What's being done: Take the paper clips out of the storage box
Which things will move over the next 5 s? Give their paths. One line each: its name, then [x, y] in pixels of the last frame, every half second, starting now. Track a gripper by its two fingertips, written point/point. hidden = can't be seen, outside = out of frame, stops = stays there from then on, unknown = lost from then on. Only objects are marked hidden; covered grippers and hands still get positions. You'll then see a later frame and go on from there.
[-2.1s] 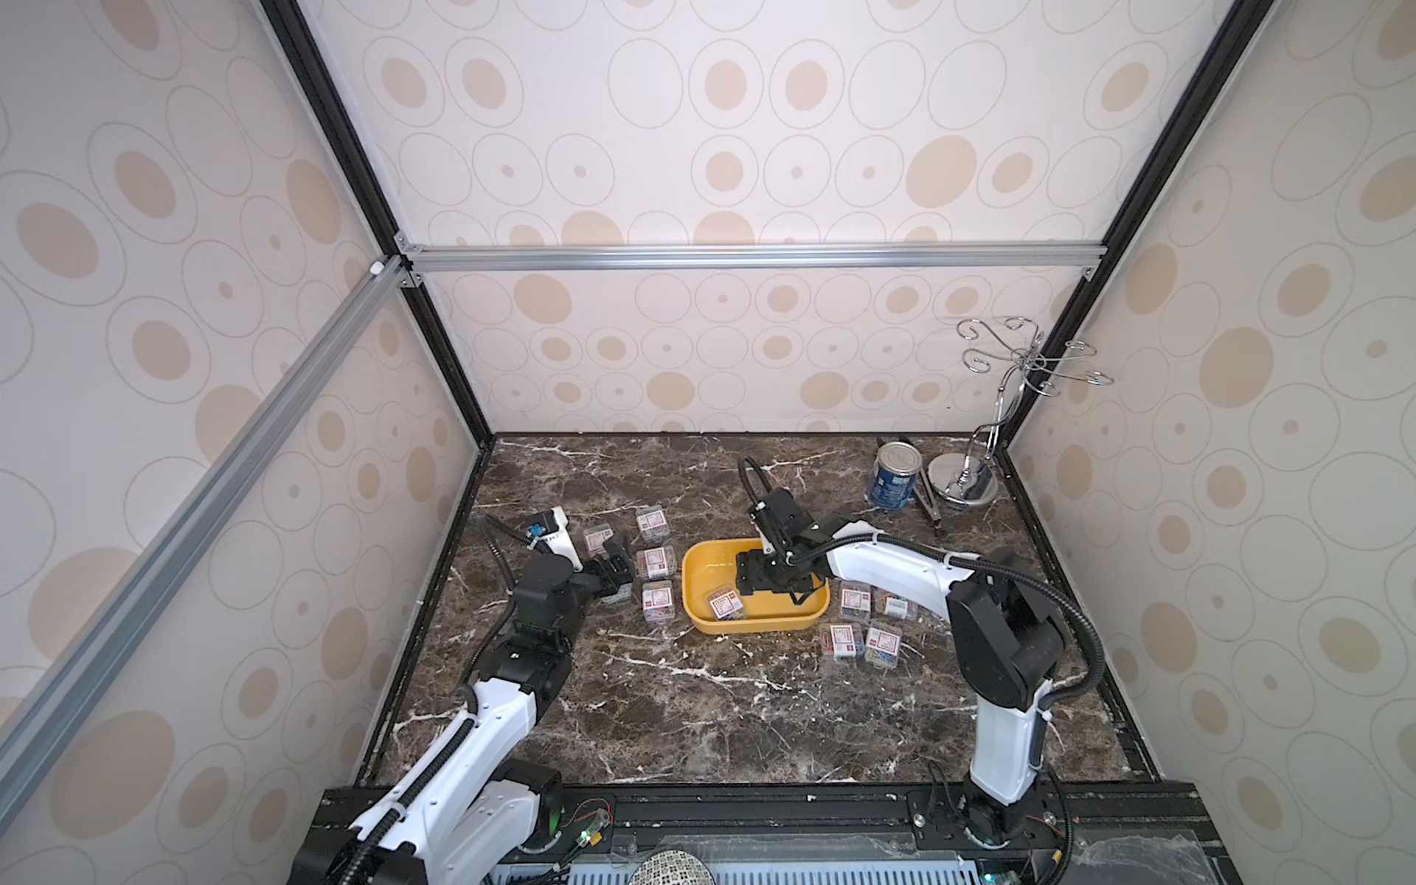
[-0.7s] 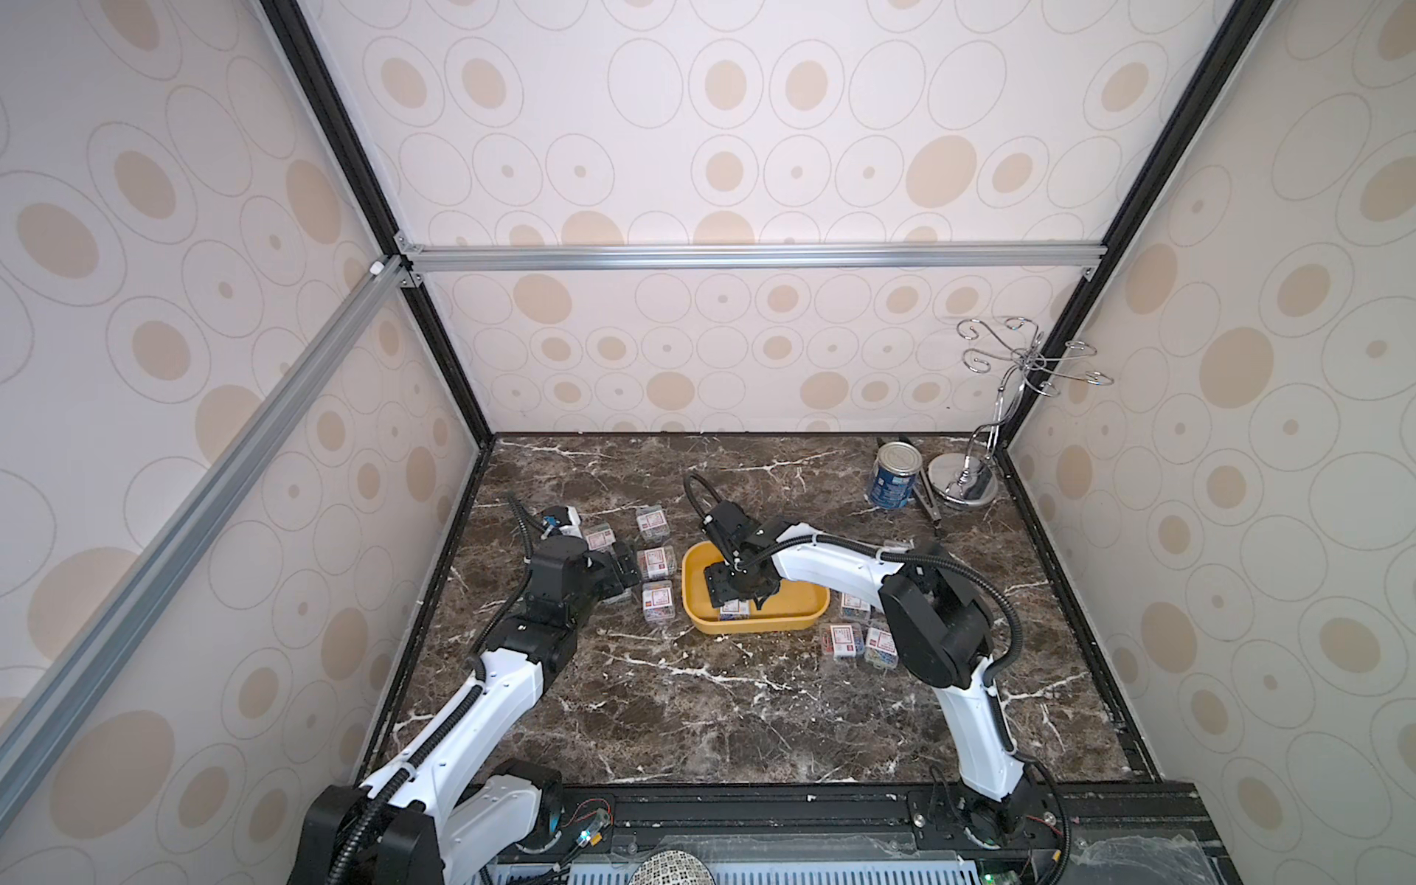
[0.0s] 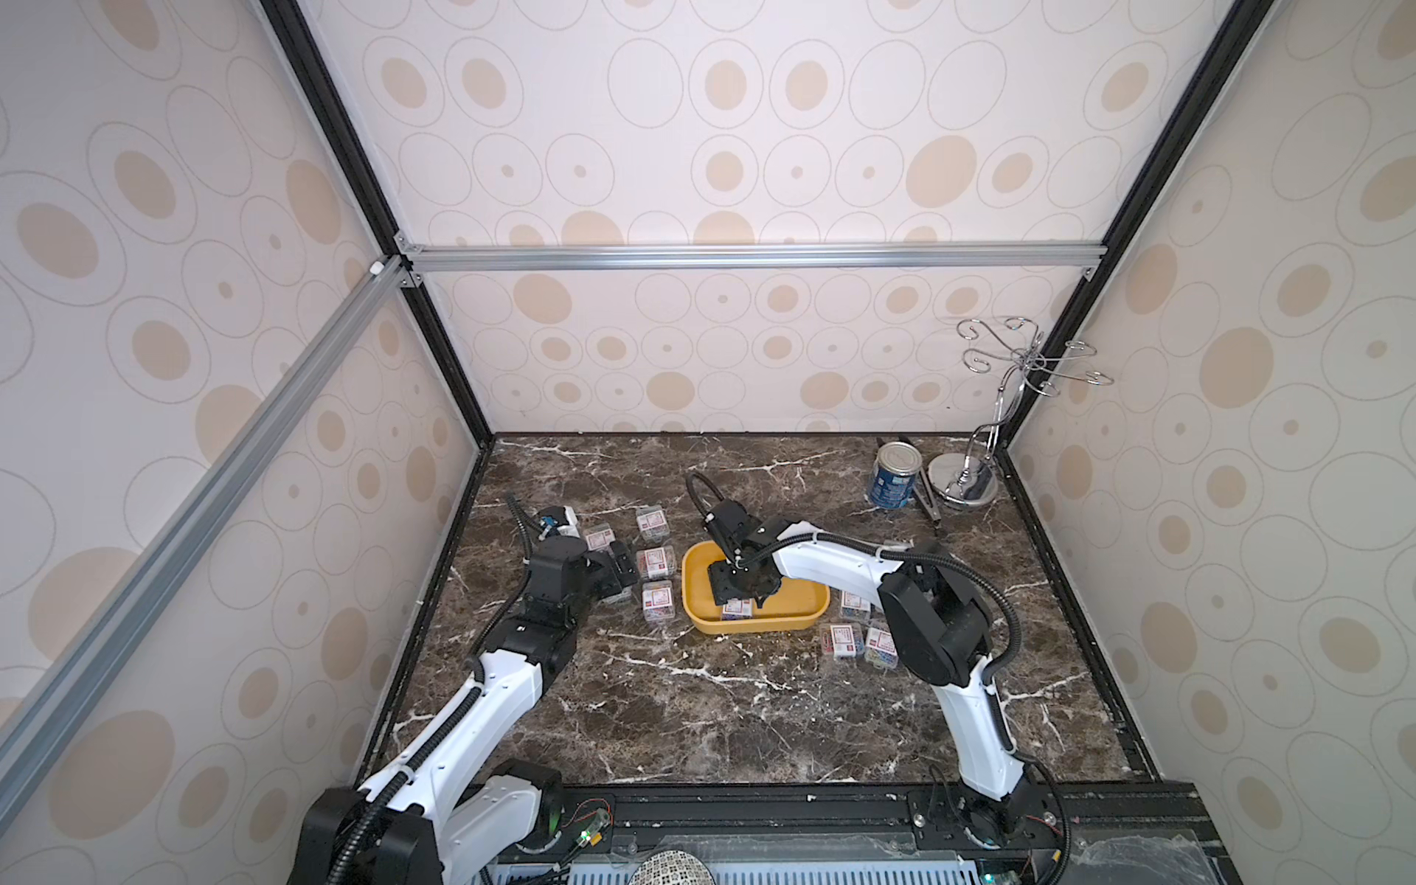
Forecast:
small clear paper clip box: [737, 606] [737, 604] [737, 604] [740, 605] [744, 606] [749, 602] [755, 594] [782, 611] [736, 636] [678, 637] [628, 635]
left gripper: [613, 546]/[631, 577] [613, 544]/[631, 575] [613, 544]/[631, 575] [613, 544]/[631, 575] [613, 544]/[631, 575] [613, 544]/[631, 575] [613, 544]/[631, 575] [608, 564]/[622, 593] [592, 565]/[609, 596] [572, 581]/[592, 614] [555, 597]/[577, 633]
right gripper: [719, 602]/[759, 600] [723, 597]/[763, 597] [719, 595]/[765, 595] [723, 598]/[765, 597] [726, 601]/[765, 599] [732, 597]/[768, 595] [738, 588]/[773, 588] [766, 606]/[801, 604] [721, 634]/[754, 628] [662, 636]/[697, 629] [611, 635]/[648, 628]

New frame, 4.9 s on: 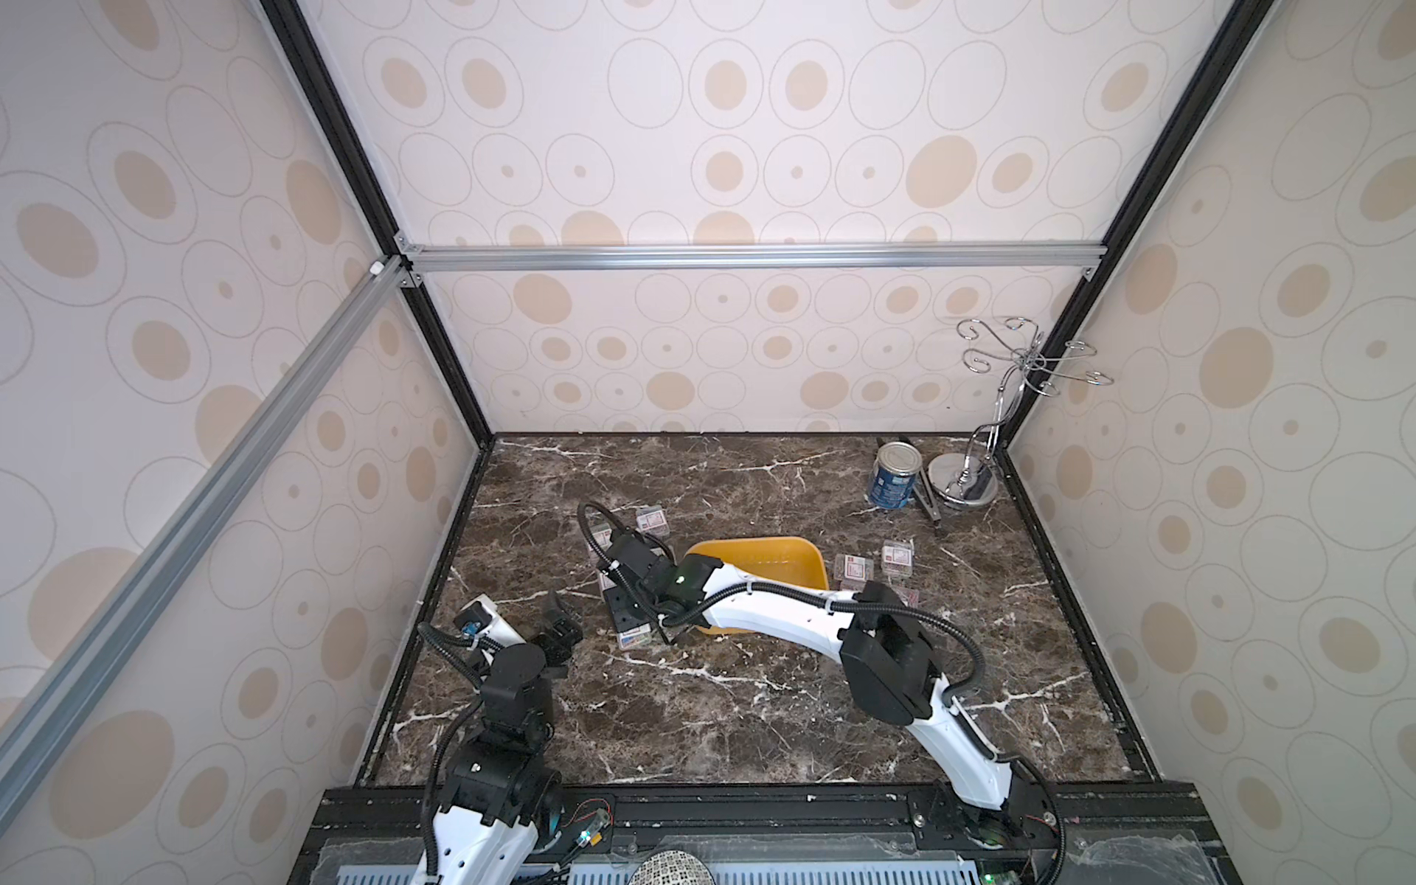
left gripper: [555, 597]/[577, 633] [552, 599]/[576, 635] [553, 601]/[577, 635] [556, 603]/[580, 635] [568, 587]/[591, 618] [594, 543]/[614, 574] [619, 500]/[637, 531] [602, 519]/[618, 550] [566, 548]/[578, 571] [562, 556]/[575, 577] [579, 558]/[590, 579]
right gripper: [615, 633]/[653, 626] [609, 635]/[645, 627] [691, 617]/[717, 603] [794, 593]/[808, 573] [850, 570]/[856, 545] [836, 546]/[840, 520] [821, 522]/[823, 496] [860, 567]/[859, 540] [924, 588]/[925, 559] [920, 596]/[924, 569] [896, 584]/[897, 556]

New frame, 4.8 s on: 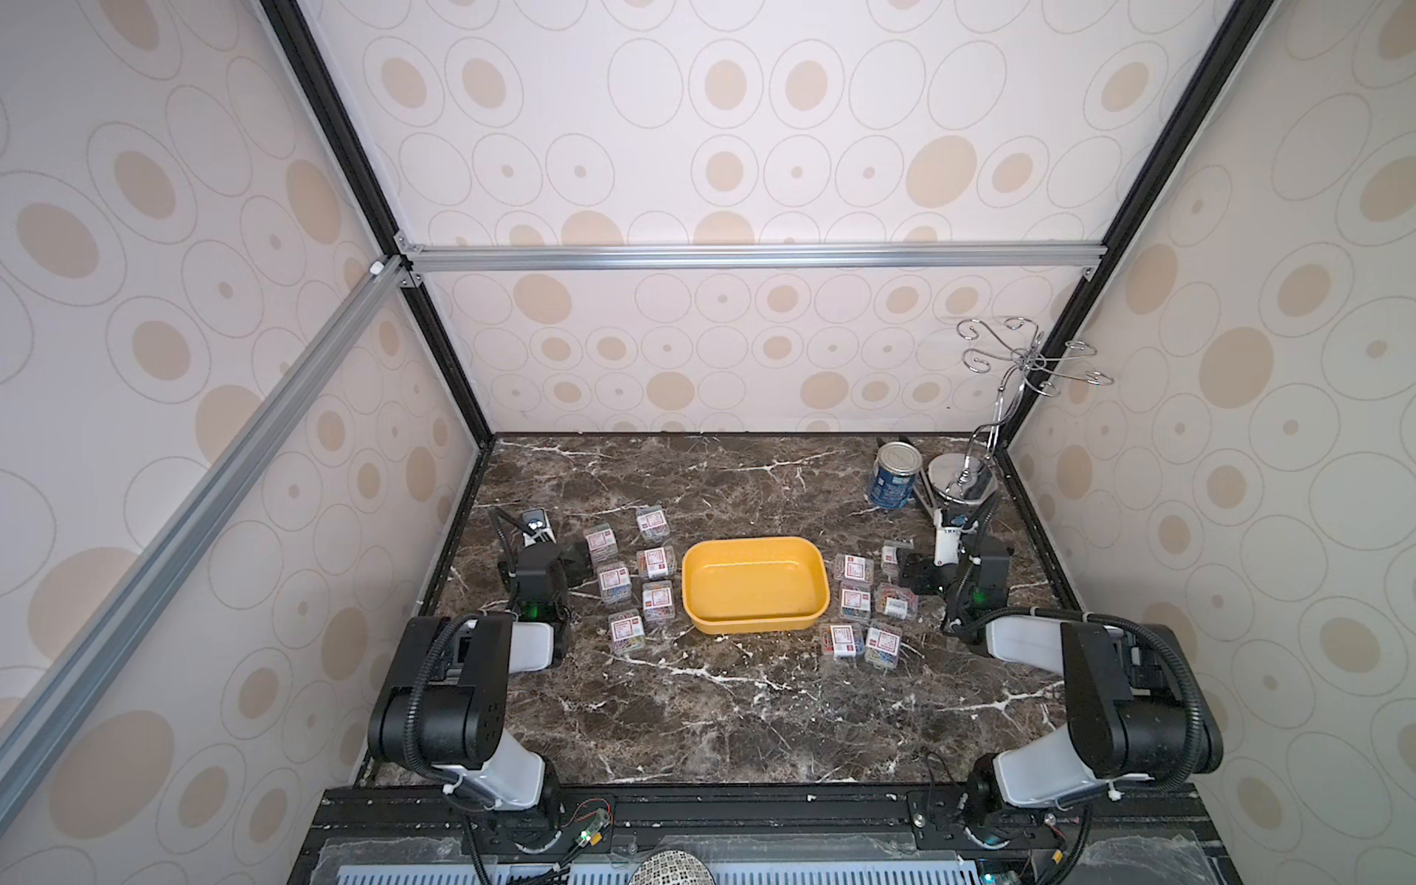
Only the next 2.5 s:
left gripper: [575, 544]/[588, 569] [584, 577]/[593, 595] stops

